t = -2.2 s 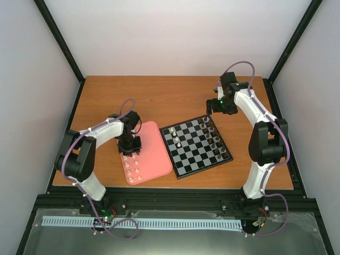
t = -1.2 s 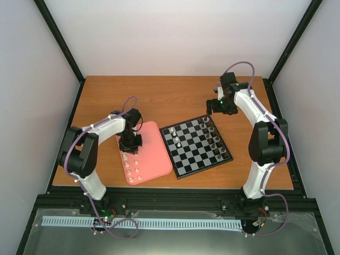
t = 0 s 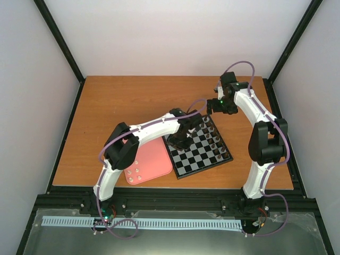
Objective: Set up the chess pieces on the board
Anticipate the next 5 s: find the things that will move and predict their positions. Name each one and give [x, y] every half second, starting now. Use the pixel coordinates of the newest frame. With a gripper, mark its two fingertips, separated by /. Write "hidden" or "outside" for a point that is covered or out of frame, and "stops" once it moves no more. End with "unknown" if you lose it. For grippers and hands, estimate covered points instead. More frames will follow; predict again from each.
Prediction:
robot's left gripper: [179, 150]/[180, 150] [180, 149]/[181, 149] [180, 149]/[181, 150] [180, 150]/[181, 151] [178, 150]/[182, 152] [176, 145]/[183, 148] [138, 145]/[150, 145] [133, 163]/[143, 162] [135, 162]/[142, 161] [136, 164]/[140, 164] [137, 164]/[139, 164]

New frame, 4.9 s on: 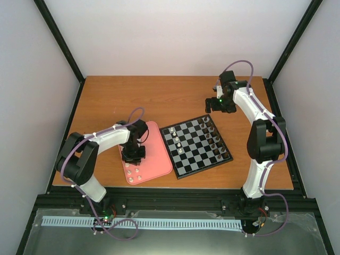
robot's left gripper: [137, 164]/[139, 164] [137, 161]/[138, 161] [165, 154]/[167, 154] [180, 156]/[181, 157] [181, 158]/[182, 158] [182, 158]/[183, 158] [180, 157]/[184, 159] [174, 143]/[187, 149] [130, 159]/[148, 160] [134, 169]/[143, 169] [138, 169]/[144, 169]

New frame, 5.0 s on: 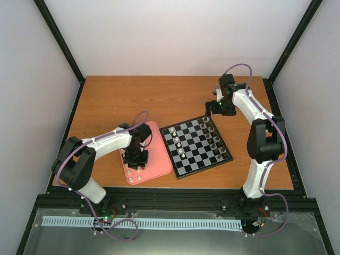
white pawn: [139, 169] hidden hidden hidden hidden hidden [185, 161] stops
robot's left gripper: [138, 169]/[144, 169] [139, 171]/[141, 171] [155, 155]/[156, 156] [180, 161]/[181, 162] [183, 162]/[184, 162] [185, 162]/[186, 163] [183, 161]/[187, 164] [177, 145]/[190, 153] [133, 170]/[149, 174] [138, 175]/[147, 176] [139, 177]/[145, 178]

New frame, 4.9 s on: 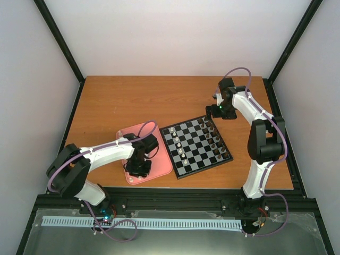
white pawn: [140, 177] hidden hidden hidden hidden hidden hidden hidden hidden [189, 168] [189, 168]
robot's left gripper: [139, 177]/[145, 177] [140, 179]/[143, 179] [147, 170]/[148, 170] [180, 163]/[181, 163] [185, 170]/[186, 170] [187, 168]/[188, 169] [188, 168]/[189, 169] [187, 168]/[190, 170] [187, 168]/[190, 170] [186, 162]/[195, 168] [173, 143]/[191, 154]

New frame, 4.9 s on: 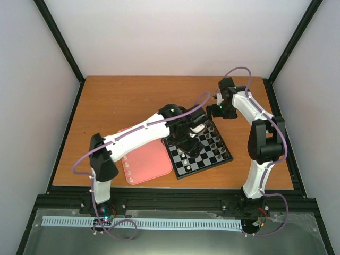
white rook: hidden [120, 133] [120, 133] [120, 133] [120, 133] [121, 130] hidden hidden hidden [165, 130] [165, 130]
robot's left gripper: [179, 145]/[197, 156] [123, 132]/[141, 132] [115, 134]/[123, 131] [117, 135]/[123, 133] [119, 134]/[121, 133] [122, 132]/[124, 131] [155, 130]/[157, 130] [163, 128]/[165, 128] [164, 129]/[166, 129] [164, 131]/[166, 131] [165, 132]/[168, 132]
robot's right gripper: [208, 119]/[226, 118] [208, 114]/[226, 113] [206, 116]/[223, 116] [206, 117]/[223, 116] [206, 117]/[223, 116] [206, 117]/[223, 116] [206, 117]/[223, 116] [205, 117]/[222, 116] [205, 111]/[223, 111] [208, 105]/[226, 104] [208, 105]/[226, 105]

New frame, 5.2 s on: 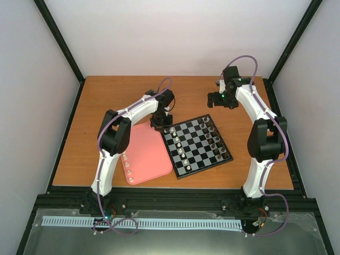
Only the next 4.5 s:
robot's left gripper: [164, 133]/[169, 133] [156, 126]/[167, 126] [112, 141]/[123, 137] [117, 142]/[125, 139] [119, 141]/[124, 139] [121, 139]/[123, 138] [151, 135]/[152, 135] [169, 140]/[170, 140] [165, 136]/[166, 136] [164, 134]/[165, 134]

